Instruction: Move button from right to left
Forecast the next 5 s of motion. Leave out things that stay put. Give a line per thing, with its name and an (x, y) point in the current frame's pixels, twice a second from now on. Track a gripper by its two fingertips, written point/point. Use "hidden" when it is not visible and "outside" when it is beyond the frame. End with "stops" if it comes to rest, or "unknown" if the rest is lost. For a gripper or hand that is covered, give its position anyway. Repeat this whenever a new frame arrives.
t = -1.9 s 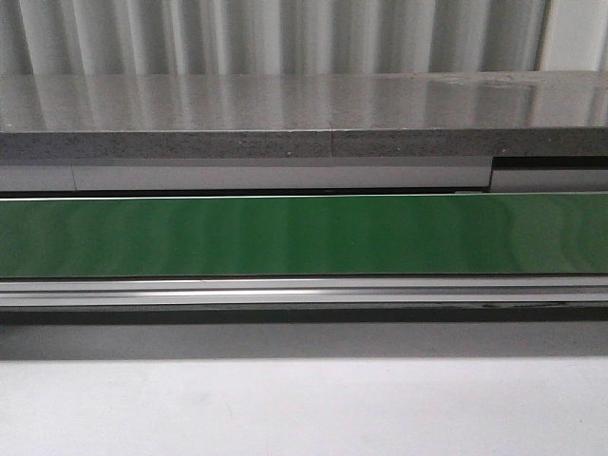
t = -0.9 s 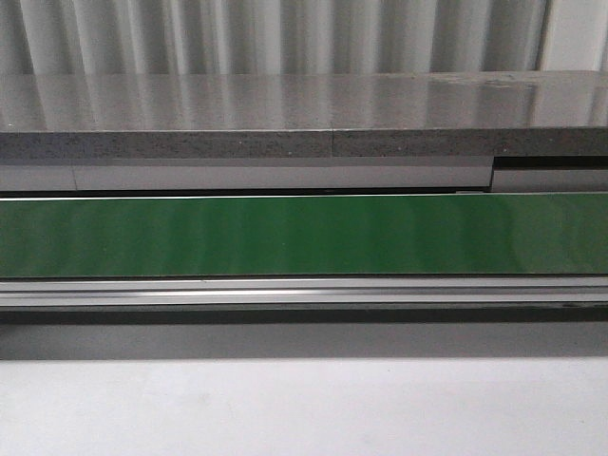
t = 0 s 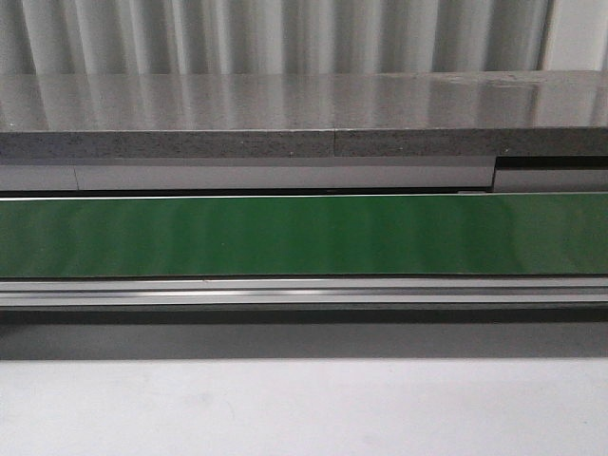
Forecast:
yellow-capped push button with blue base: hidden hidden hidden hidden hidden hidden (578, 172) (568, 200) (556, 214) (519, 216) (485, 216)

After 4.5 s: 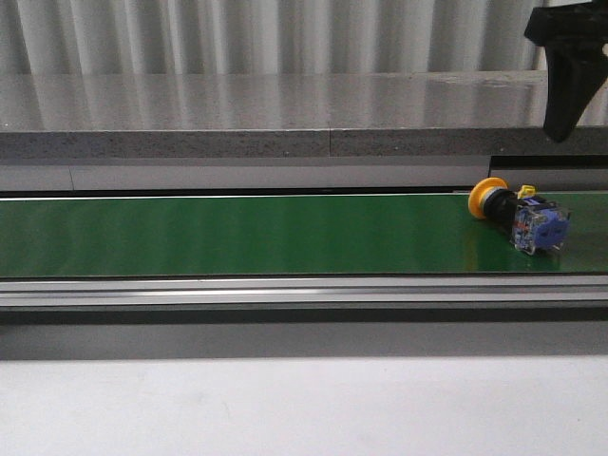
yellow-capped push button with blue base: (519, 216) (485, 216) (450, 216) (416, 217) (381, 218) (346, 218) (312, 218) (280, 219) (245, 219) (211, 219) (177, 219)
robot's left gripper: outside outside outside outside outside outside outside outside outside outside outside/(33, 171)

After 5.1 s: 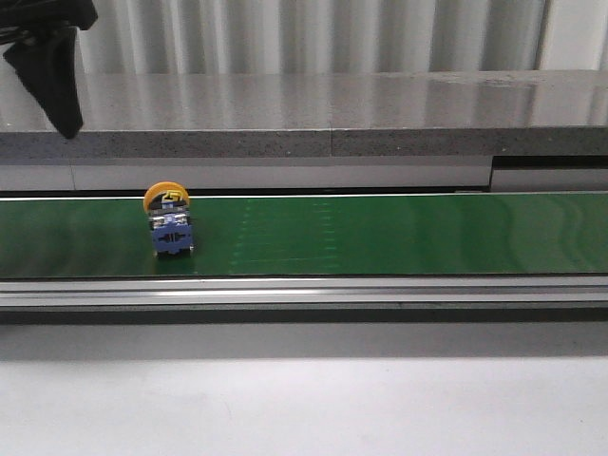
yellow-capped push button with blue base: (169, 219) (134, 220) (93, 198) (41, 141) hidden hidden hidden hidden hidden hidden hidden
robot's left gripper: outside/(56, 170) (60, 227)/(133, 213) (80, 262)/(133, 255) (19, 184)/(54, 182) outside outside outside outside outside outside outside

